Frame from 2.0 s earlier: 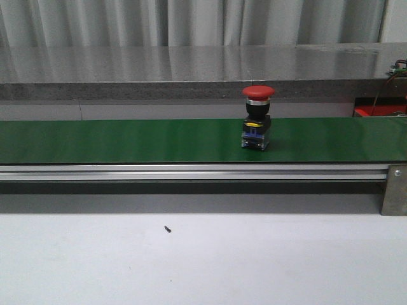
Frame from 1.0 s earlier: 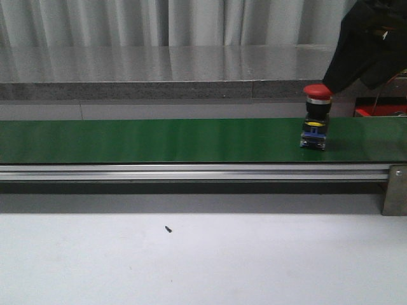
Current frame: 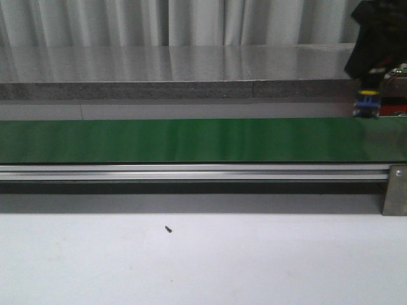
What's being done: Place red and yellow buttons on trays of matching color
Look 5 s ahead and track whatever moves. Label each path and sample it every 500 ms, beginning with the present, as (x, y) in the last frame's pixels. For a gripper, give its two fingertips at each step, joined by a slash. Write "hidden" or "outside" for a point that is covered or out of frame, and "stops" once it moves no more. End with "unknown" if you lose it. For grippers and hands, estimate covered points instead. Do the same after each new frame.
robot's right gripper: (356, 78)/(375, 78) outside outside outside outside outside outside outside outside stops

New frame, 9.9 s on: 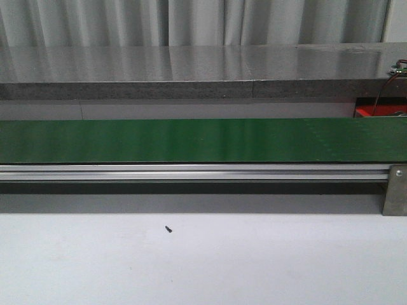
yellow push button: hidden hidden hidden hidden hidden hidden (3, 119) (16, 117) (38, 116) (62, 116) (88, 116)

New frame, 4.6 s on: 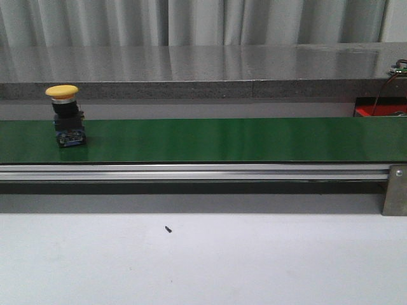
yellow push button: (67, 116) (93, 116) (119, 116) (144, 116) (169, 116) (195, 116) (221, 115) (247, 115) (272, 115) (298, 114) (323, 114)
yellow push button: hidden hidden hidden hidden hidden hidden (1, 129) (10, 117) (31, 117) (55, 117) (81, 116)
robot's right gripper: outside outside outside outside outside outside outside outside outside (384, 49)/outside (333, 92)/(365, 95)

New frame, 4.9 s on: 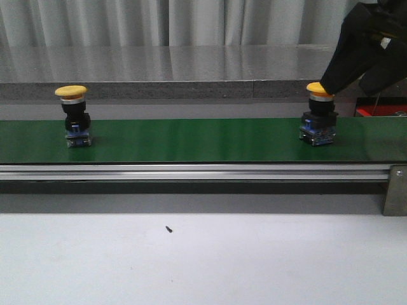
yellow push button: (319, 114) (340, 114) (381, 83) hidden hidden hidden hidden hidden hidden hidden hidden
yellow push button: (76, 116) (100, 116) (126, 116) (151, 116) (177, 116) (204, 116) (231, 116) (256, 115) (282, 115) (309, 114) (330, 113)
robot's right gripper: (336, 88)/(368, 93) (331, 105)/(357, 106) (350, 79)/(369, 81) outside outside outside outside outside (390, 77)/outside (330, 101)/(355, 97) (321, 112)/(342, 108)

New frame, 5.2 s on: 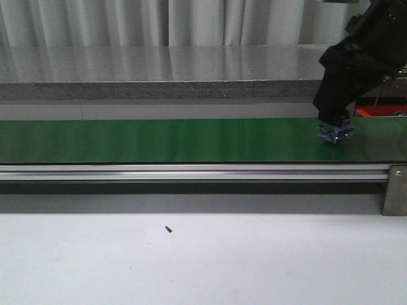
robot's right gripper: (324, 109)/(341, 106) outside outside outside outside outside outside outside outside outside outside

